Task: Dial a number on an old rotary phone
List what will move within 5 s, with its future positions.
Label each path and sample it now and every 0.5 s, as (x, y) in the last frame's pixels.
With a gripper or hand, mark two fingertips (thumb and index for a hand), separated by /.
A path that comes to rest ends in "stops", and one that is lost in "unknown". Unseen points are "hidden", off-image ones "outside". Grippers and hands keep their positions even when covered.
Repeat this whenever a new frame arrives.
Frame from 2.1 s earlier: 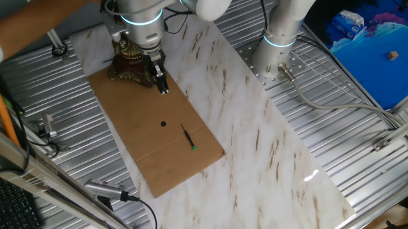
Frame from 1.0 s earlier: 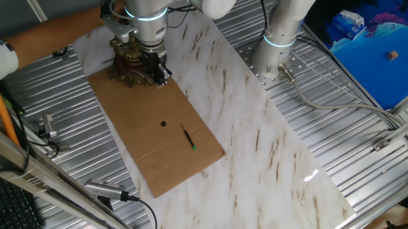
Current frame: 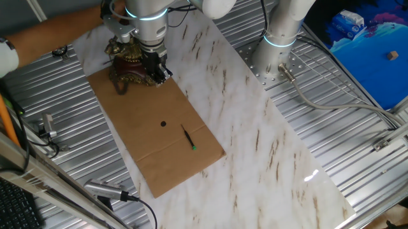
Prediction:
antique rotary phone: (133, 54) (133, 56) (133, 60) stops
hand on the left: (121, 27)/(133, 20) (124, 38)/(134, 30) (126, 51)/(135, 41) (128, 61)/(133, 47) (115, 57)/(120, 47) (103, 70)/(103, 61) (105, 81)/(107, 74) (79, 91)/(80, 83) outside outside outside

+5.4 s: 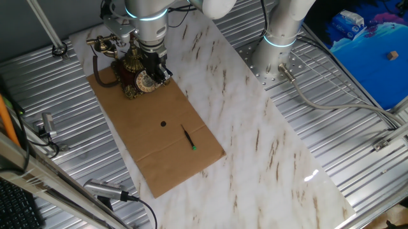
gripper: (157, 85)/(157, 85) (157, 85)/(157, 85) (157, 85)/(157, 85) (157, 85)/(157, 85) (157, 85)/(157, 85) (157, 84)/(157, 84) (157, 84)/(157, 84) (158, 84)/(158, 84) (157, 84)/(157, 84) (158, 86)/(158, 86) (154, 107)/(154, 107)

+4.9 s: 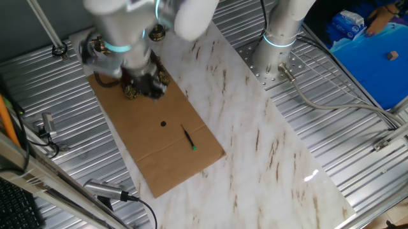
blue tissue pack: (348, 24) (347, 15) (340, 5) (330, 1) hidden hidden hidden hidden hidden hidden hidden
hand on the right: (368, 17)/(367, 33) (363, 8)/(365, 21) (357, 1)/(361, 10) outside outside outside outside outside outside outside outside
gripper: (154, 102)/(154, 102) (155, 124)/(155, 124) (158, 128)/(158, 128) (158, 128)/(158, 128) (173, 125)/(172, 124) (189, 130)/(178, 129) (189, 130)/(178, 130) (189, 130)/(178, 131) (195, 129)/(184, 130) (196, 130)/(185, 132) (193, 133)/(183, 135)

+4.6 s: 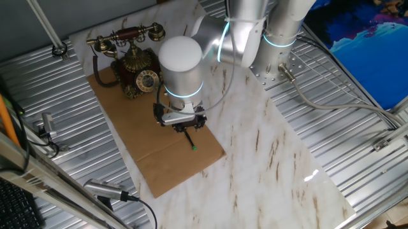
black screwdriver with green cap: (189, 138) (189, 138) (189, 138) (189, 138) (189, 138) (188, 139) (187, 138) (184, 135) (179, 126) (177, 121) (176, 119)
gripper: (195, 130)/(185, 133) (193, 133)/(183, 135) (192, 136)/(182, 138) (192, 136)/(182, 138) (192, 136)/(182, 138) (191, 138)/(184, 139) (187, 139)/(185, 139) (187, 133)/(185, 134) (177, 120)/(175, 120) stops

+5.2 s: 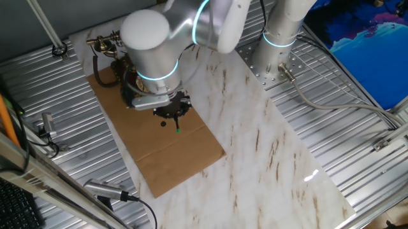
black screwdriver with green cap: (176, 120) (165, 110) (154, 106) (154, 105) (156, 100) (155, 93) (148, 90) (147, 87) (148, 85) (151, 85) (153, 85)
gripper: (177, 117)/(174, 118) (165, 111)/(163, 111) (154, 106)/(152, 107) (155, 107)/(153, 107) (157, 98)/(155, 98) (157, 92)/(155, 92) (148, 91)/(146, 91) (149, 87)/(147, 87) (149, 85)/(147, 86) (152, 84)/(150, 85) (154, 85)/(152, 85)

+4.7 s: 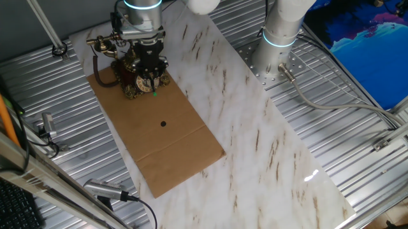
black screwdriver with green cap: (152, 85) (154, 85) (156, 88) (156, 90) (153, 90) (150, 94) (147, 102) (147, 111) (150, 117) (152, 120) (155, 122)
gripper: (153, 84)/(151, 85) (155, 85)/(153, 85) (156, 88)/(154, 88) (157, 88)/(155, 89) (154, 88)/(152, 89) (150, 93)/(148, 93) (148, 102)/(146, 102) (147, 110)/(145, 110) (152, 118)/(150, 119) (152, 119)/(151, 120) (154, 120)/(153, 121)

